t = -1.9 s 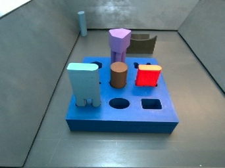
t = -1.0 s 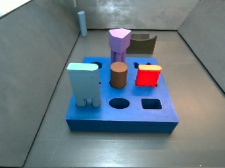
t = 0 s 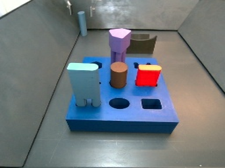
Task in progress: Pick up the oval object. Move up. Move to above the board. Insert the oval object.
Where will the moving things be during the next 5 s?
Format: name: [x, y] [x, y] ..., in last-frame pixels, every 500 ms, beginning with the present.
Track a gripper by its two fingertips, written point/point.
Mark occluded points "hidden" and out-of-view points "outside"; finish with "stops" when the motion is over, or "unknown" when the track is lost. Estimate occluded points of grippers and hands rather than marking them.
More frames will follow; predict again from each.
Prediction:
light blue oval peg: [83, 24] [83, 24] [83, 23] [83, 23] [83, 21] [83, 15] [83, 8] [83, 2] hidden hidden hidden
gripper: [91, 16]/[73, 15] [89, 20]/[72, 19] [87, 23]/[77, 21] [86, 22]/[78, 21] [87, 21]/[80, 20] [87, 15]/[80, 14] [87, 8]/[79, 8] outside outside outside outside

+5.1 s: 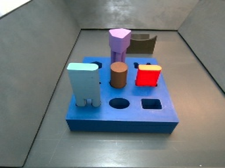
light blue oval peg: hidden hidden hidden hidden hidden [110, 0] [108, 0] [109, 0] [101, 0] [107, 32] [121, 54]
gripper: outside outside outside outside outside outside outside outside outside [118, 30]/[101, 25] [132, 55]/[118, 46]

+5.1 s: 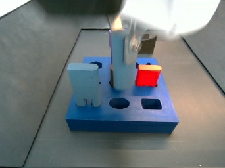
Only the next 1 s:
light blue oval peg: [124, 59] [120, 84] [110, 92]
blue board with holes: [122, 94] [122, 94] [115, 95]
gripper: [131, 63]/[119, 54] [123, 89]/[119, 77] [112, 99]/[112, 87]

